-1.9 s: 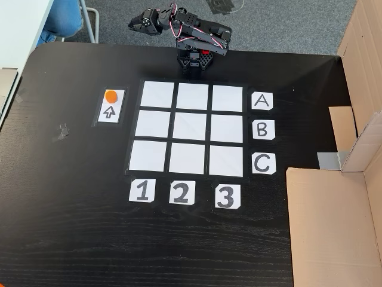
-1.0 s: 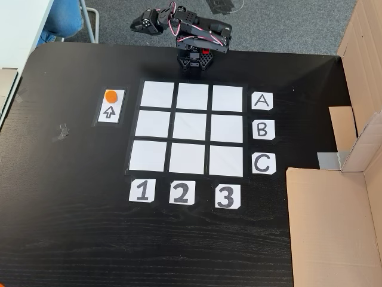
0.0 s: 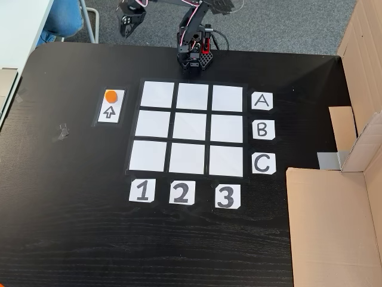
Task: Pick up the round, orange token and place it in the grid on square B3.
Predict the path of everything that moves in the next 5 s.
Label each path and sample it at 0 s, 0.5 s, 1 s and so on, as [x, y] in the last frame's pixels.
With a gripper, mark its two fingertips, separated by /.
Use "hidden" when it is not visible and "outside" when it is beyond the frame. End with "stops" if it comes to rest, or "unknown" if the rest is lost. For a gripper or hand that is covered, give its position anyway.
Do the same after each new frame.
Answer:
round orange token: [111, 96] [111, 96] [111, 96] [111, 96] [111, 96] [111, 96] [111, 96] [111, 96] [110, 97] [111, 97] [122, 96]
gripper: [126, 36]/[126, 36] [115, 51]/[108, 54] [121, 58]/[93, 76] [118, 66]/[91, 87] [115, 73]/[90, 95] [113, 80]/[89, 104] [114, 84]/[88, 108] [115, 89]/[89, 112] [115, 95]/[95, 113] [112, 98]/[107, 102] [127, 96]/[124, 100]

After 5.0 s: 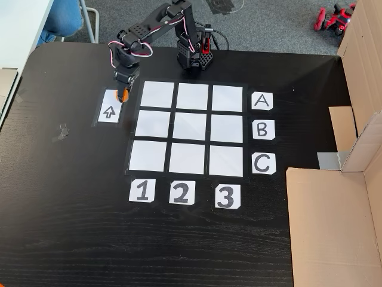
round orange token: [122, 96] [174, 89] [215, 89] [218, 105] [220, 114] [223, 121] stops
gripper: [127, 96]/[124, 100] [177, 91]/[179, 95] [215, 90]/[219, 93] [219, 105]/[223, 109] [219, 114]/[223, 118] [223, 120]/[227, 124] [223, 118]/[234, 133] [229, 104]/[251, 125] [218, 94]/[230, 102] [145, 75]/[143, 74] [130, 27]/[130, 27]

